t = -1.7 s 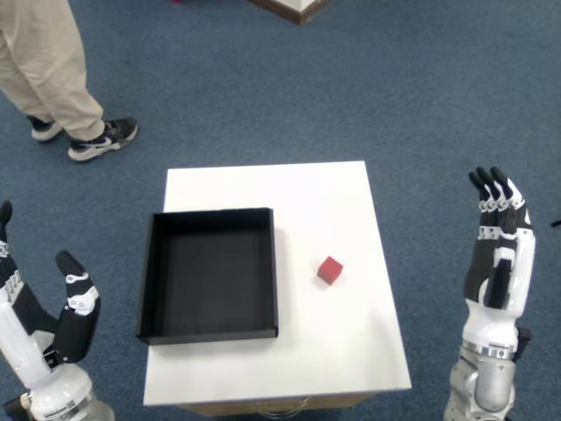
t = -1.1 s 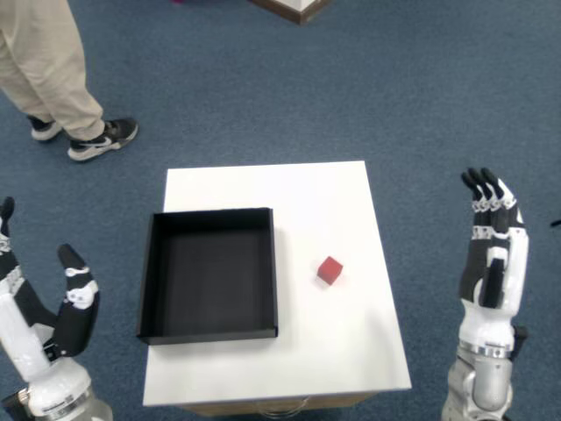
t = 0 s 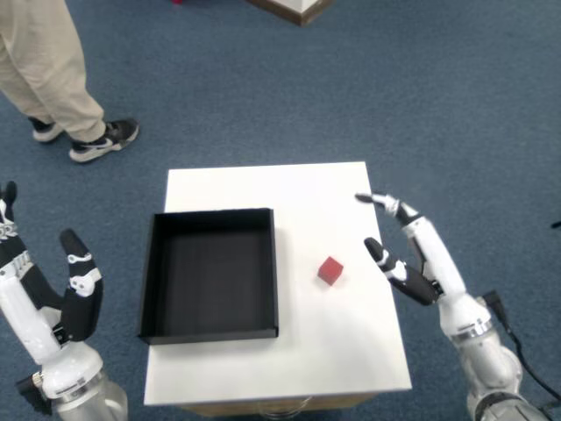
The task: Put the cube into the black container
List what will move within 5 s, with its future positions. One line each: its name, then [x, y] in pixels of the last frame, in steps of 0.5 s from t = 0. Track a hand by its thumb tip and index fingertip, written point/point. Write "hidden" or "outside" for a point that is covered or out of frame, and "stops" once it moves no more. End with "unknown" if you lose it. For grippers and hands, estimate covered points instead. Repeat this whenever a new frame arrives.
left robot hand: [67, 233]/[0, 190] [77, 215]/[0, 167] [75, 209]/[0, 161] [65, 211]/[0, 167] [60, 214]/[0, 167] [65, 218]/[0, 158] [64, 219]/[0, 144] [66, 213]/[0, 132] [65, 217]/[0, 133] [64, 222]/[0, 135] [68, 225]/[0, 139]
right robot hand: [368, 241]/[357, 196] [334, 248]/[339, 206] [320, 259]/[333, 219] [321, 274]/[337, 233] [324, 280]/[342, 242] [330, 275]/[348, 243] [315, 279]/[333, 247] [308, 283]/[324, 251] [319, 286]/[336, 257] [330, 288]/[348, 263] [332, 284]/[351, 259]

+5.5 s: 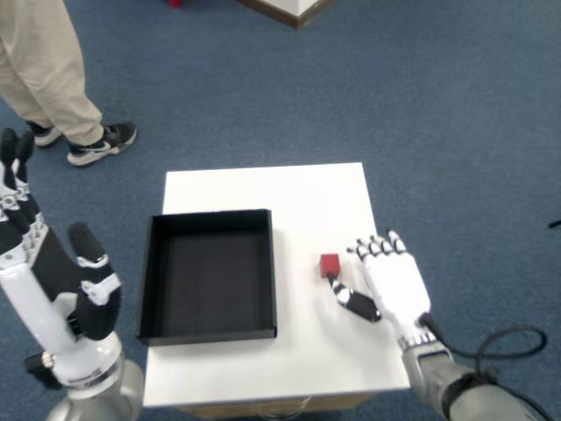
left robot hand: [77, 227]/[0, 143] [78, 223]/[0, 142] [79, 219]/[0, 139] [81, 217]/[0, 137] [83, 219]/[0, 139] [83, 227]/[0, 144] [73, 237]/[0, 147] [73, 239]/[0, 147] [75, 239]/[0, 147] [78, 239]/[0, 147] [86, 239]/[2, 150]
right robot hand: [330, 275]/[348, 250] [327, 273]/[346, 247] [325, 276]/[344, 249] [322, 282]/[340, 255] [318, 282]/[335, 255] [314, 275]/[331, 248] [313, 263]/[330, 236] [317, 266]/[334, 240] [323, 274]/[340, 249] [328, 281]/[346, 257] [323, 285]/[343, 260]

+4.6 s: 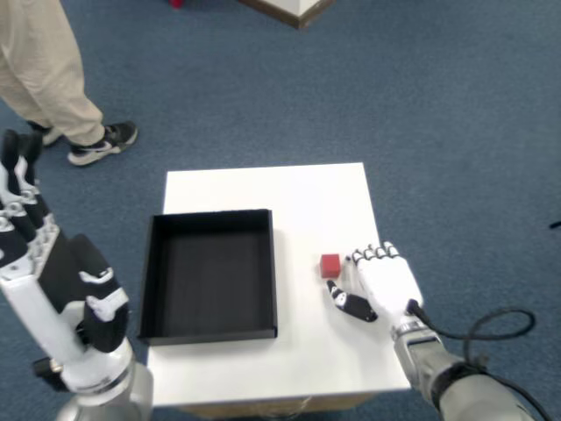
red cube: [330, 266] [328, 267] [326, 268] [324, 268] [320, 271] [318, 274] stops
left robot hand: [78, 239]/[0, 147] [88, 240]/[2, 151] [96, 241]/[5, 154] [97, 243]/[9, 156] [99, 245]/[14, 157] [102, 246]/[20, 158] [105, 246]/[25, 158] [109, 247]/[31, 158] [114, 248]/[35, 157] [118, 247]/[38, 156] [120, 246]/[39, 157]
right robot hand: [330, 282]/[347, 259] [321, 285]/[342, 261] [316, 285]/[337, 261] [312, 279]/[331, 256] [309, 279]/[328, 259] [310, 285]/[328, 265] [313, 293]/[331, 271] [312, 299]/[332, 275] [305, 299]/[330, 273] [300, 294]/[327, 269] [294, 286]/[321, 260]

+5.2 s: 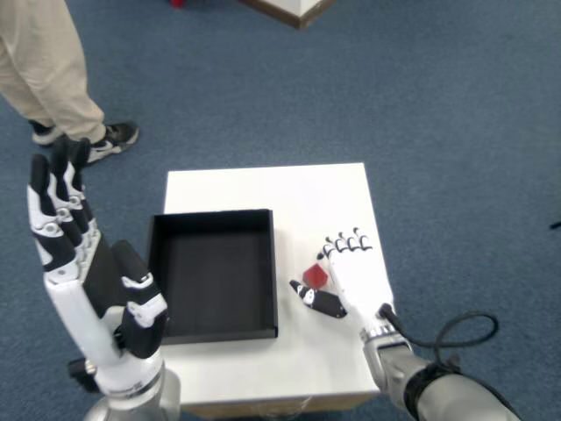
red cube: [316, 276] [316, 276] [316, 276] [315, 277] [315, 277] [315, 277] [314, 278] [315, 280] [316, 282] [309, 269] [288, 240]
left robot hand: [120, 245]/[39, 158] [120, 246]/[37, 160] [120, 246]/[36, 161] [116, 248]/[37, 161] [116, 248]/[38, 161] [117, 246]/[38, 159] [118, 248]/[36, 160] [119, 248]/[36, 160] [121, 245]/[40, 159] [117, 237]/[33, 153] [99, 226]/[8, 142]
right robot hand: [292, 282]/[319, 257] [294, 281]/[320, 256] [296, 283]/[323, 260] [303, 291]/[329, 268] [304, 293]/[330, 271] [299, 290]/[325, 268] [300, 289]/[322, 267] [305, 289]/[323, 271] [308, 291]/[326, 275] [299, 279]/[319, 261] [276, 250]/[299, 231]

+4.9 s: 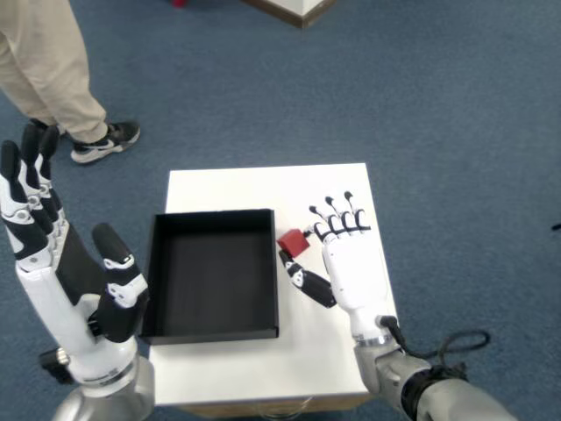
red cube: [294, 243] [264, 226] [239, 215] [231, 230] [217, 245] [220, 250] [231, 244] [249, 240] stops
left robot hand: [101, 227]/[9, 144] [92, 223]/[4, 136] [92, 224]/[7, 133] [126, 240]/[40, 149] [149, 245]/[67, 155] [166, 247]/[93, 156] [174, 244]/[105, 156] [170, 243]/[100, 156] [67, 227]/[0, 153] [66, 240]/[0, 167] [78, 235]/[0, 168]
right robot hand: [282, 253]/[305, 234] [251, 238]/[276, 216] [226, 229]/[252, 204] [222, 244]/[242, 218] [209, 259]/[227, 231] [210, 268]/[225, 237] [215, 276]/[226, 235] [216, 276]/[228, 232] [379, 206]/[365, 168] [445, 219]/[425, 183] [457, 219]/[438, 182]

